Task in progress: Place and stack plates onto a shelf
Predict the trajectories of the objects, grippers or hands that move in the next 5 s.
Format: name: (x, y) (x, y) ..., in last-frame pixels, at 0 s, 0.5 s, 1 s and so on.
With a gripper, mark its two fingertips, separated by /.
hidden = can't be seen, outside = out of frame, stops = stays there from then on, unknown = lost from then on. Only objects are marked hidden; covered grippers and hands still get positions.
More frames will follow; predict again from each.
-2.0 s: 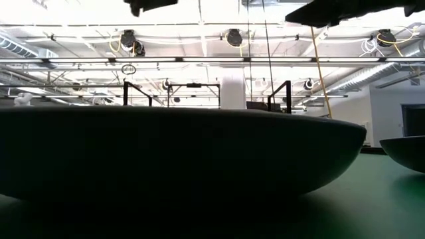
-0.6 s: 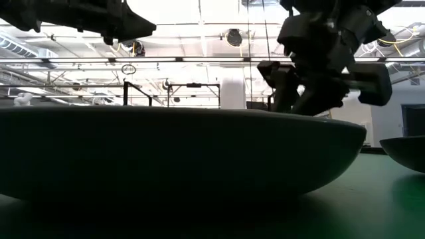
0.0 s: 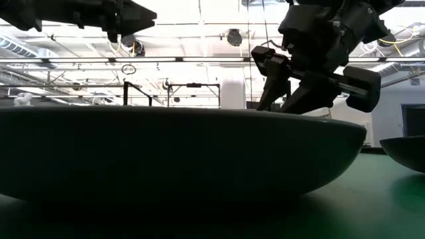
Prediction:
dark teal plate: hidden hidden hidden (218, 94) (184, 48) (170, 90) (177, 105) (172, 108) hidden hidden hidden
robot's left gripper: (154, 21)/(156, 14) (153, 27)/(154, 20) (153, 27)/(154, 20) (149, 15)/(151, 6) outside outside outside outside outside outside (154, 44)/(154, 37)
robot's right gripper: (278, 118)/(264, 111) (283, 145)/(267, 137) (272, 146)/(266, 142) (240, 92)/(240, 92) (190, 46)/(190, 46) (175, 92)/(175, 92) (179, 107)/(179, 107) (177, 107)/(177, 107) (177, 107)/(177, 107) (191, 62)/(191, 62) (248, 11)/(247, 12)

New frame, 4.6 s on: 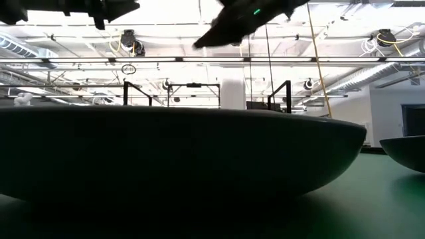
dark green plate: (159, 154) (159, 154) (159, 154) (156, 150) (148, 118) (179, 48) (181, 67) (178, 102) (174, 119) (172, 122) (172, 122)
robot's left gripper: (140, 4)/outside (155, 57)/(155, 50) (145, 104)/(143, 86) (138, 147)/(139, 128) (138, 156)/(138, 151) (165, 62)/(165, 62) (164, 65)/(164, 65) (165, 93)/(167, 93) (162, 96)/(165, 95) (165, 54)/(170, 51) (171, 7)/(173, 0)
robot's right gripper: (201, 48)/(200, 48) (257, 0)/(257, 1) outside/(269, 1) outside/(273, 0) outside/(273, 1) outside outside outside outside (280, 21)/(277, 23) (308, 56)/(297, 63)

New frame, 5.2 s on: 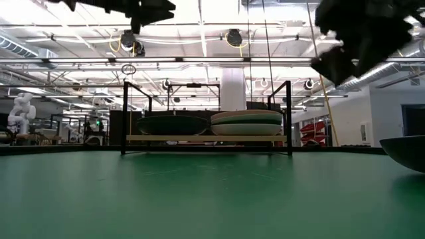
dark gray plate: (424, 154) (424, 154) (424, 154) (385, 131) (231, 74) (187, 84) (178, 111) (176, 114) (174, 118) stops
robot's left gripper: (173, 13)/(174, 6) (170, 18)/(171, 10) (169, 27)/(169, 19) (169, 24)/(170, 17) outside (158, 0)/outside (158, 2)/outside (157, 14)/(157, 6) (123, 78)/(122, 72) (54, 115)/(46, 104) (7, 127)/outside
robot's right gripper: (355, 76)/(337, 86) (410, 123)/(383, 133) outside/(402, 152) (365, 129)/(365, 129) (225, 62)/(225, 62) (202, 80)/(202, 80) (202, 93)/(203, 94) (199, 67)/(203, 71) (228, 18)/(227, 24) (263, 7)/(259, 14) (268, 14)/(263, 20)

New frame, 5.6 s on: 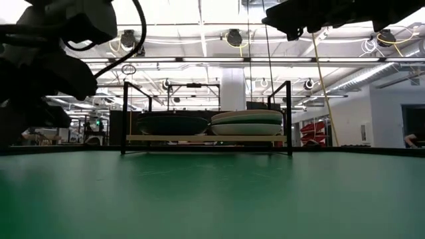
magenta plate: hidden hidden hidden (185, 74) (178, 97) (173, 116) stops
robot's left gripper: outside (3, 147)/(2, 146) (152, 76)/(152, 76) (167, 76)/(167, 76) (161, 97)/(162, 97) (158, 98)/(162, 97) (157, 37)/(159, 35) outside outside (100, 13)/(100, 13) (105, 38)/(105, 38)
robot's right gripper: (268, 14)/(263, 21) (268, 14)/(263, 21) (268, 6)/(263, 13) (271, 2)/(266, 9) (273, 11)/(268, 17) (273, 11)/(268, 18) outside outside outside (337, 20)/(337, 20) (337, 20)/(337, 20)

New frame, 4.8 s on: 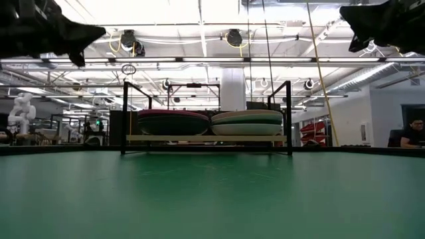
robot's left gripper: (104, 28)/(103, 28) (105, 40)/(105, 40) (106, 52)/(106, 52) (106, 59)/(106, 59) stops
robot's right gripper: (337, 20)/(337, 20) (335, 26)/(335, 26) (334, 39)/(334, 39) (335, 58)/(335, 58) (336, 68)/(336, 68) stops

